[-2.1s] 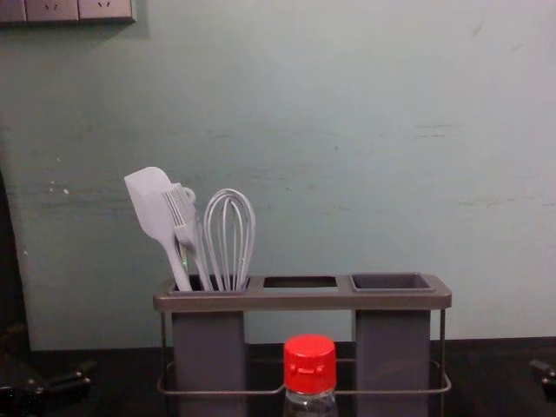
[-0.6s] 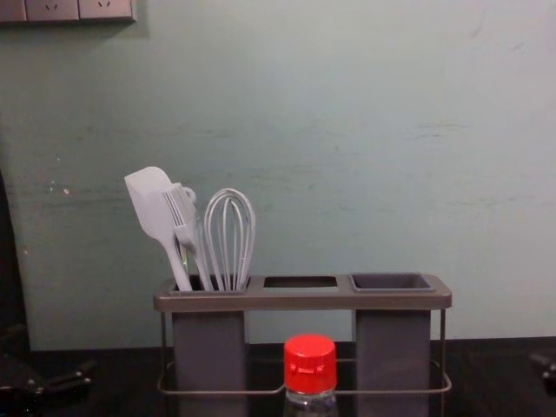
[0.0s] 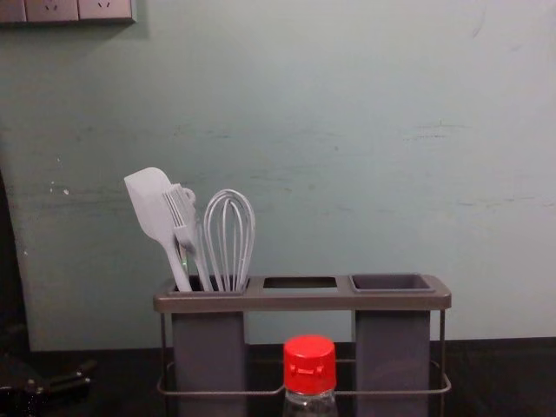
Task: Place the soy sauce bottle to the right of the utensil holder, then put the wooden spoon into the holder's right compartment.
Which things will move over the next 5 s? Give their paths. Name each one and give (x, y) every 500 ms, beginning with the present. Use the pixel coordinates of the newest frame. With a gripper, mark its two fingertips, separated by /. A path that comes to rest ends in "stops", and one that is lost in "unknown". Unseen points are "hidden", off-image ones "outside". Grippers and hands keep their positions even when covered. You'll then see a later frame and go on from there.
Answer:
glass soy sauce bottle with red cap: (310, 387) (310, 387) (310, 387) (310, 387) (310, 387) (310, 387) (310, 387) (313, 383) (329, 374) (415, 359) (548, 367)
robot's right gripper: outside outside (491, 387)/(519, 322) outside/(416, 352) (298, 409)/(352, 345) (259, 393)/(318, 334) (260, 391)/(317, 334) (273, 375)/(305, 344) (280, 341)/(303, 317) (387, 284)/(408, 263) outside

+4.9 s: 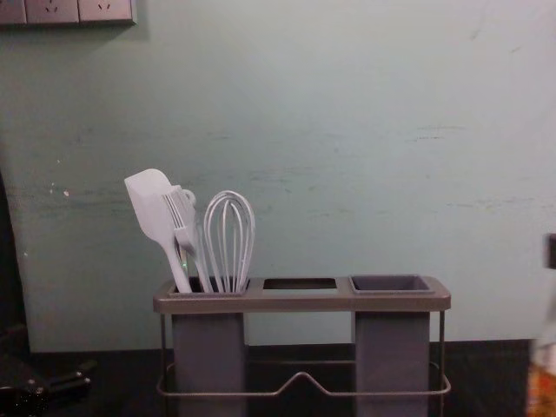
glass soy sauce bottle with red cap: (549, 369) (544, 360) (535, 350) (516, 348) (509, 352) (507, 355) stops
robot's right gripper: (552, 252)/outside outside (516, 268)/(536, 256) (490, 277)/(511, 266) (482, 287)/(502, 276) (476, 288)/(507, 273) (471, 286)/(523, 256) (489, 233)/(543, 202) (500, 199)/(551, 168) (413, 370)/(460, 313) outside

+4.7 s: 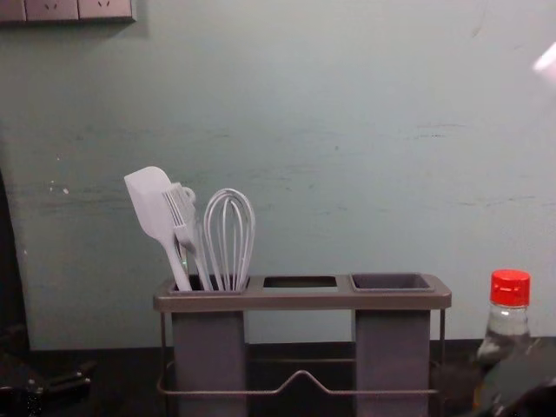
wooden spoon: hidden hidden hidden hidden hidden hidden hidden hidden (367, 361) (406, 236) (383, 147)
robot's right gripper: outside/(439, 381) outside outside outside outside outside outside outside (305, 365)/(359, 327) (317, 150)/(374, 127) (308, 67)/(368, 51)

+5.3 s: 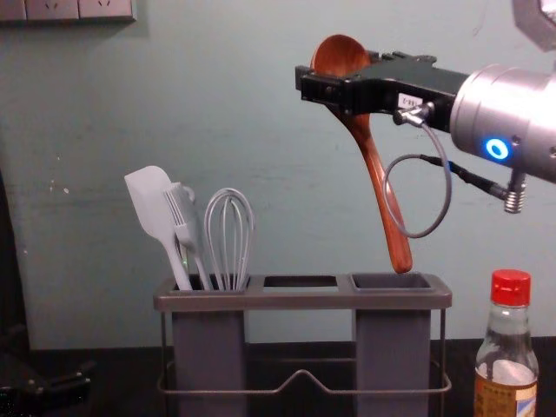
wooden spoon: (364, 139) (354, 162) (361, 178) (380, 189) (381, 222) (386, 250) (394, 270) (394, 283) (396, 286) (405, 290) (410, 292)
robot's right gripper: (302, 79)/(359, 62) (296, 110)/(349, 91) (302, 123)/(356, 104) (325, 129)/(380, 111) (334, 166)/(383, 145) (354, 195)/(400, 173) (361, 218)/(407, 194) (357, 231)/(402, 206) (356, 231)/(405, 205) (355, 232)/(408, 203) (357, 226)/(411, 197)

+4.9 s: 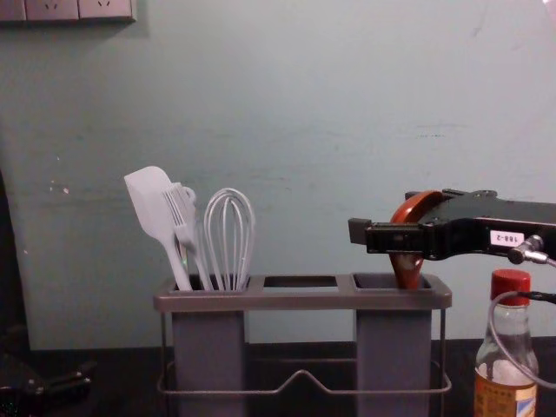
robot's right gripper: (355, 232)/(408, 203) (378, 175)/(437, 150) (448, 113)/(518, 94) outside outside outside outside outside stops

